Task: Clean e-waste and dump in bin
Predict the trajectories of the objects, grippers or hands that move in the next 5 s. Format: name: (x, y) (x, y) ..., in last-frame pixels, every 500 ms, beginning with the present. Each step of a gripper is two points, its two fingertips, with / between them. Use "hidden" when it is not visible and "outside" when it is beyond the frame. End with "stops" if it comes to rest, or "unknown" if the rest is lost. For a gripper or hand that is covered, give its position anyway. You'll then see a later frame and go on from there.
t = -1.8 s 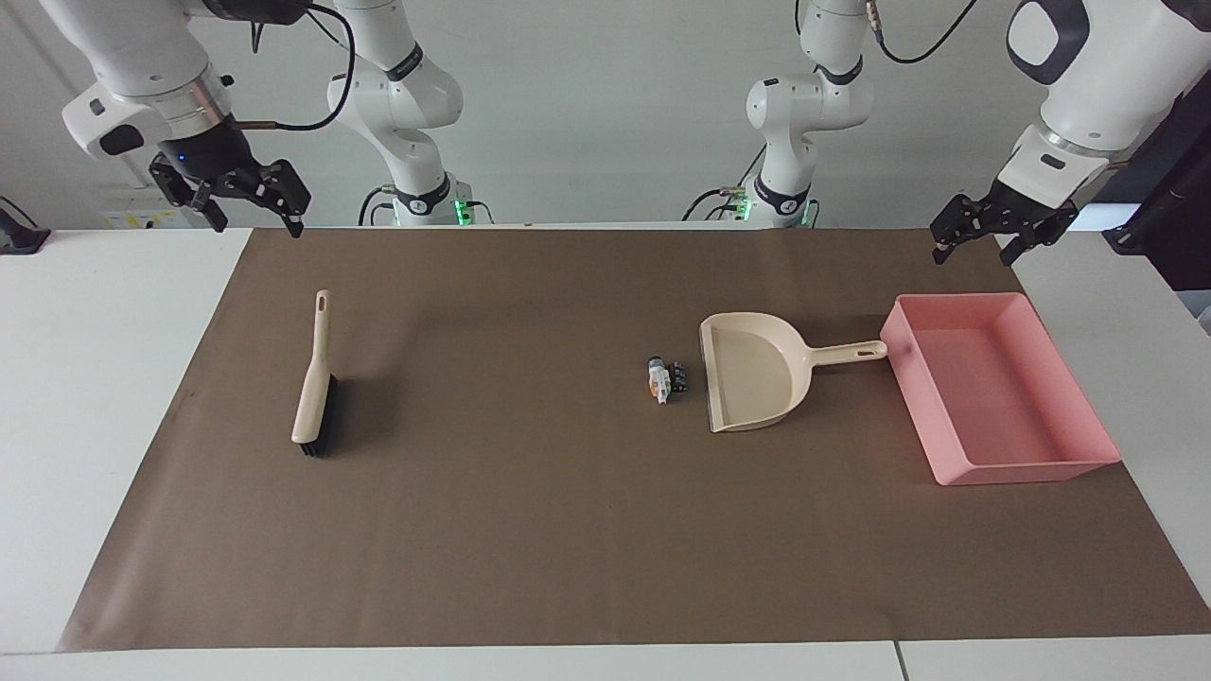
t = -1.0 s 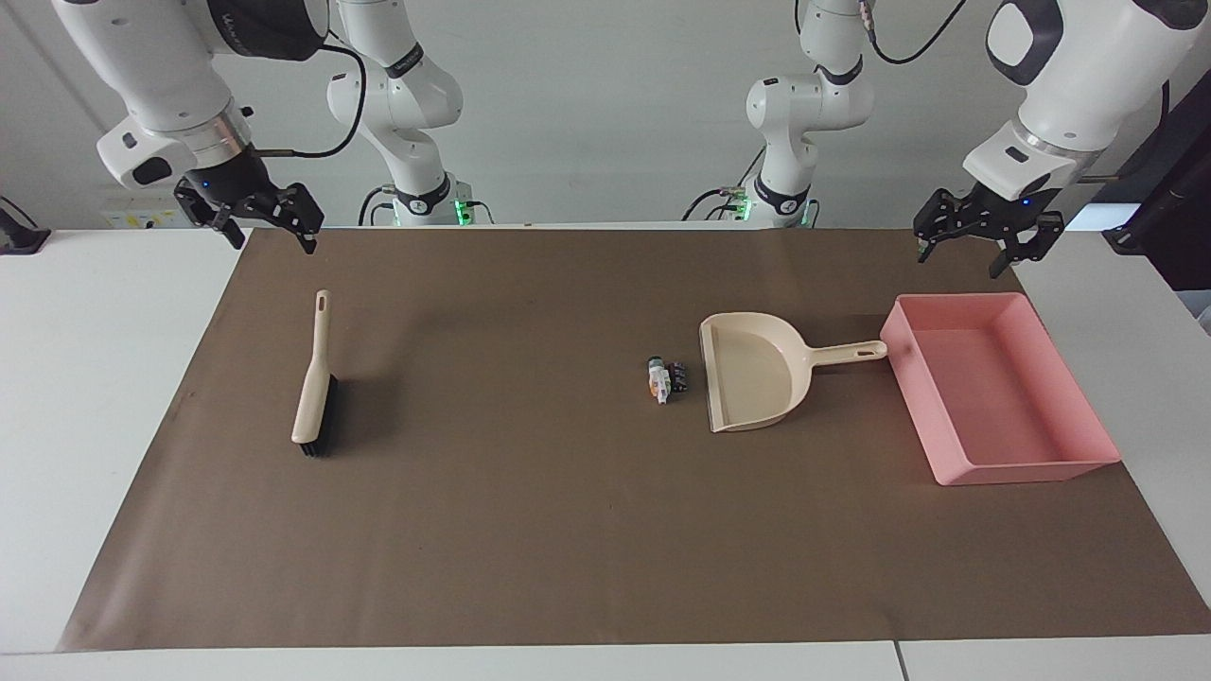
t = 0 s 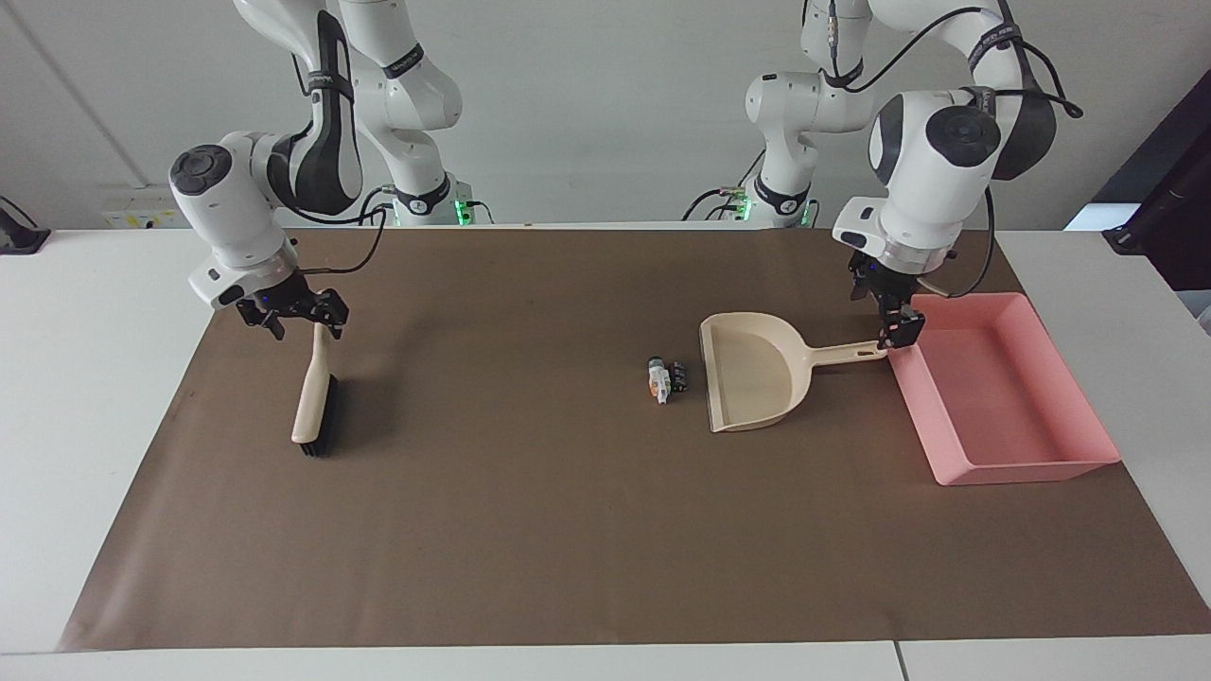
beige hand brush: (316, 384) (316, 384) (316, 384) (314, 385) (324, 387) (385, 379) (496, 360) (568, 357) (624, 361) (680, 348) (721, 338)
white and orange electronic part: (658, 380) (658, 380) (658, 380) (658, 380) (658, 380) (658, 380) (658, 380) (658, 380) (659, 380) (697, 369) (740, 364)
black electronic part: (677, 378) (677, 378) (677, 378) (677, 378) (677, 378) (677, 378) (677, 378) (677, 378) (677, 378) (715, 374) (758, 376)
robot's left gripper: (859, 301)/(885, 346) (839, 330)/(859, 374) (832, 340)/(851, 381) (825, 339)/(843, 378) (816, 347)/(827, 373) (826, 347)/(833, 362) (859, 338)/(865, 353) (833, 343)/(837, 358) (820, 350)/(825, 366) (817, 352)/(821, 368) (810, 356)/(813, 371)
robot's right gripper: (283, 337)/(336, 336) (293, 337)/(343, 337) (298, 338)/(342, 337) (313, 341)/(332, 340) (319, 342)/(333, 341) (389, 329)/(404, 329) (501, 310)/(516, 311) (563, 299)/(577, 299) (612, 319)/(625, 319) (650, 306)/(663, 305) (707, 296)/(720, 292)

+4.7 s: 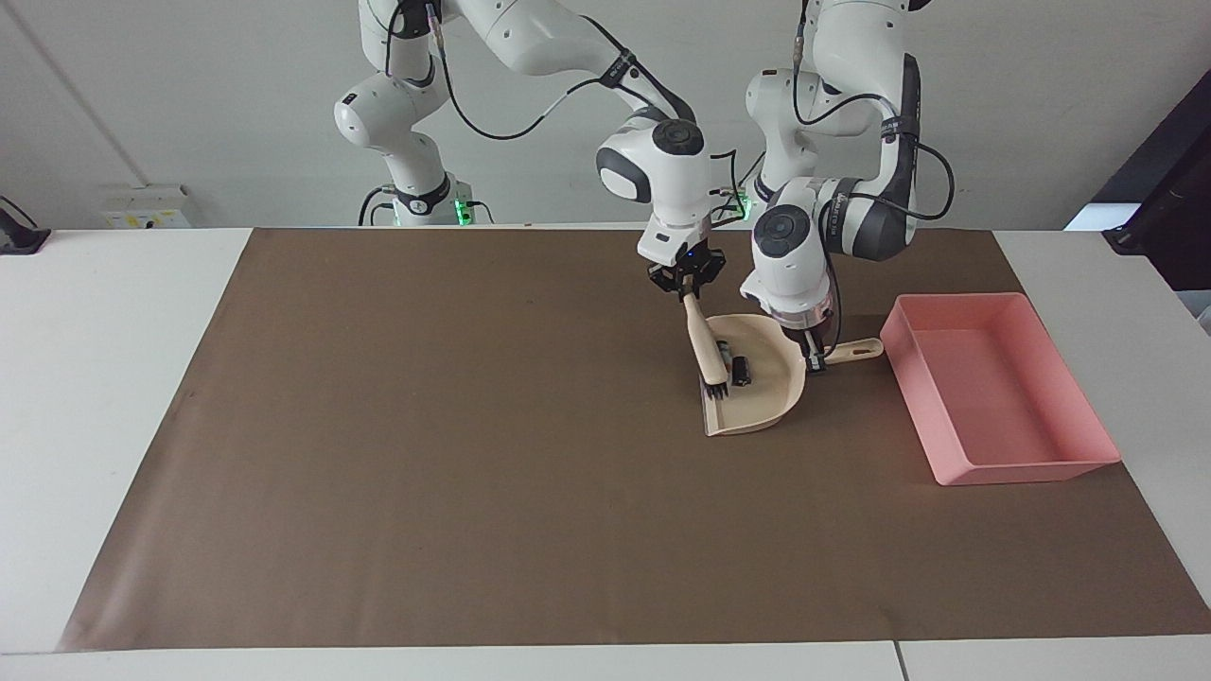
beige hand brush: (706, 340) (732, 336) (725, 323) (643, 294) (447, 349) (337, 375) (306, 386) (314, 388) stops
beige dustpan: (761, 371) (753, 373) (756, 372) (766, 367) (832, 344) (947, 340) (1036, 340) (1069, 350) (1043, 361) (1061, 349) (1071, 342)
white and orange electronic part: (723, 363) (753, 365) (754, 367) (762, 361) (828, 338) (941, 331) (1032, 327) (1062, 335) (935, 371) hidden hidden
black electronic part: (742, 371) (770, 380) (771, 382) (787, 380) (857, 355) (975, 348) (1070, 344) (1090, 350) (959, 373) (945, 382) (944, 382)
robot's left gripper: (815, 352)/(819, 368) (810, 359)/(813, 374) (813, 364)/(816, 379) (823, 360)/(826, 376) (897, 332)/(903, 348) (1019, 316)/(1031, 332) (1117, 307)/(1131, 324) (1158, 308)/(1169, 327) (1129, 319)/(1139, 338) (1150, 293)/(1162, 312) (1156, 273)/(1169, 292)
robot's right gripper: (687, 300)/(699, 297) (709, 296)/(722, 292) (704, 277)/(717, 272) (633, 244)/(649, 241) (448, 287)/(464, 286) (332, 317)/(348, 316) (308, 336)/(322, 336) (318, 342)/(332, 341) (319, 343)/(333, 342) (319, 345)/(333, 345) (303, 343)/(345, 341)

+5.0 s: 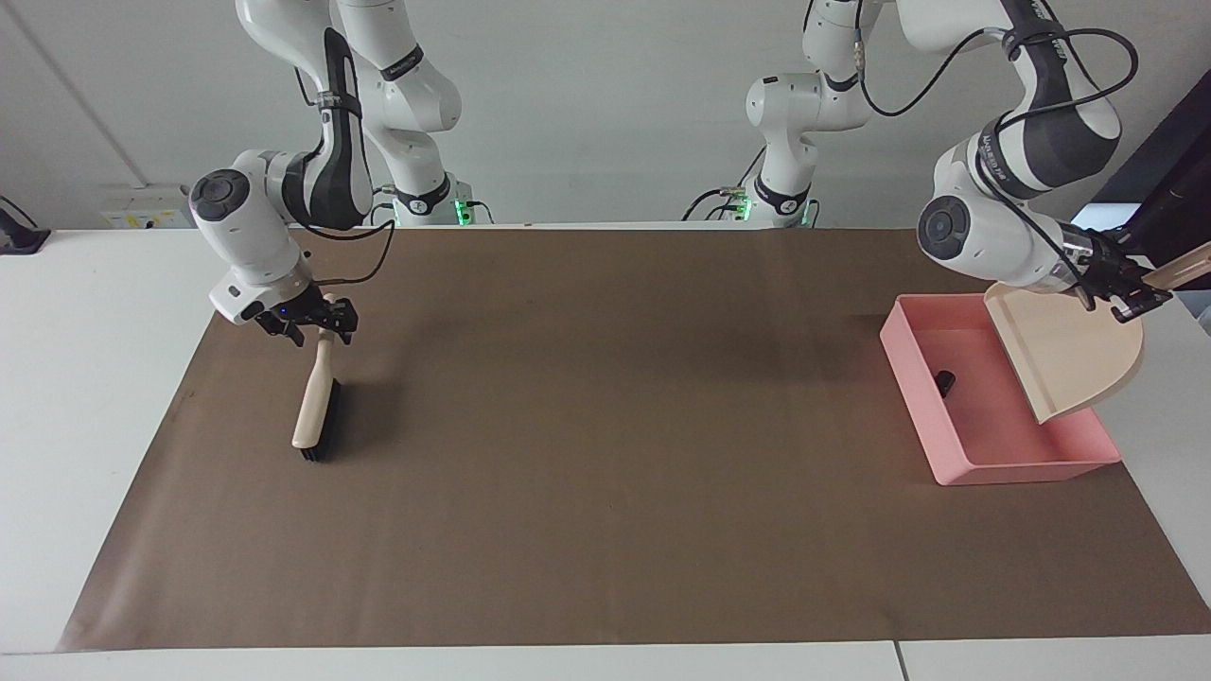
beige dustpan: (1071, 342) (1080, 337) (1000, 326) (856, 342) (789, 361) (770, 366) stops
robot's left gripper: (1156, 273)/(1169, 292) (1156, 260)/(1171, 278) (1104, 259)/(1119, 276) (932, 318)/(938, 336) (849, 351)/(851, 368) (826, 360)/(827, 376) (826, 360)/(828, 376) (825, 359)/(828, 375) (825, 357)/(829, 375) (847, 317)/(874, 357) (861, 307)/(915, 327)
robot's right gripper: (303, 343)/(345, 341) (298, 333)/(356, 331) (291, 287)/(356, 288) (243, 243)/(313, 247) (207, 231)/(275, 240) (223, 224)/(289, 235) (235, 223)/(302, 233) (235, 223)/(301, 233) (223, 231)/(292, 240) stops

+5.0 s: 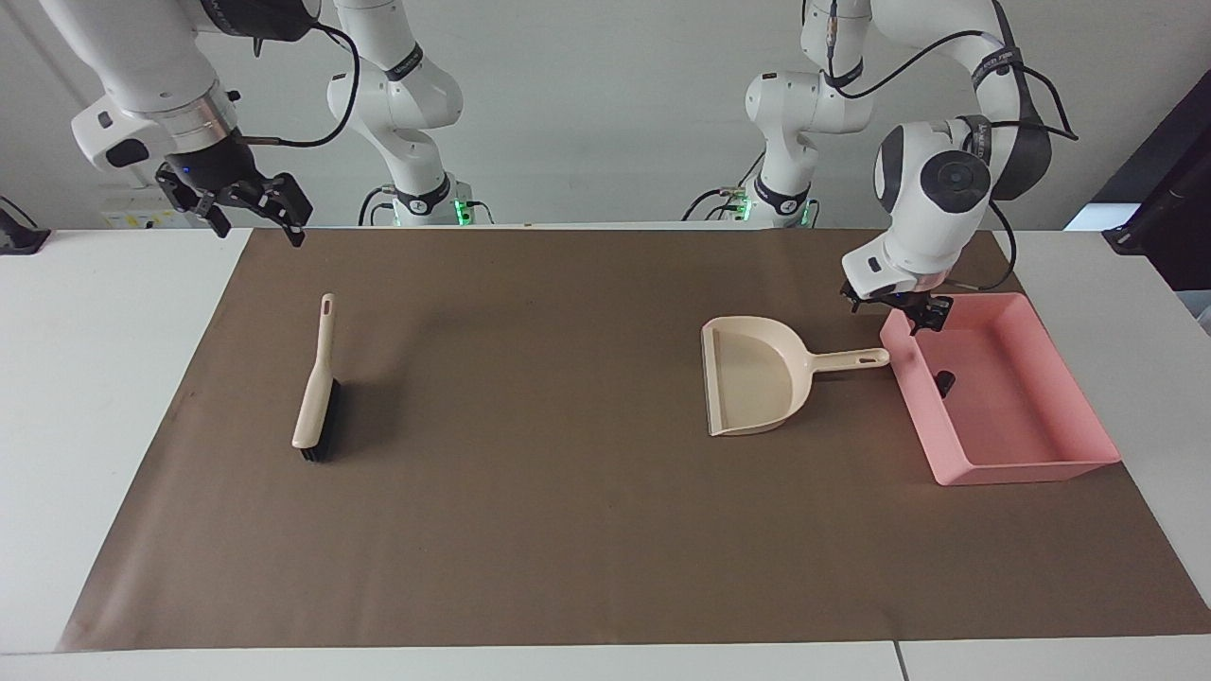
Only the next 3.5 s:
robot's left gripper: (861, 307)/(915, 327) (914, 313)/(970, 311) (963, 273)/(1023, 268) (955, 241)/(1016, 236) (947, 239)/(1009, 236) (942, 243)/(1004, 240) stops

